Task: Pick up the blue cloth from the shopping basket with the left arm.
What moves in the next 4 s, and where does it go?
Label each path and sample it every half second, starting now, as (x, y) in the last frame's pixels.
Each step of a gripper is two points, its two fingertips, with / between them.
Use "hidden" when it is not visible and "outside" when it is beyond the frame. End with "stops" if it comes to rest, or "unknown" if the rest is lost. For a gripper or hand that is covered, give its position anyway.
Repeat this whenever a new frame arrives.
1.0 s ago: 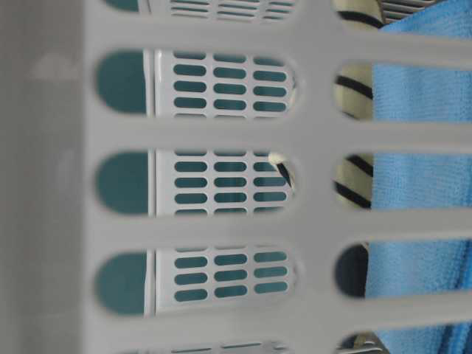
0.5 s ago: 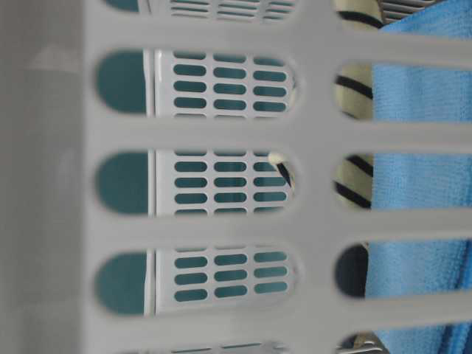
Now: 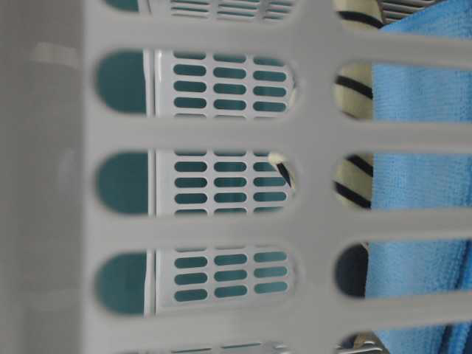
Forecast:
blue cloth: (426, 184) (426, 184) (425, 184) (419, 185) (413, 186) hidden hidden hidden (59, 183)
robot gripper: outside outside (353, 189)/(333, 184) (392, 188)/(375, 184) (431, 187)/(417, 184) outside outside outside outside

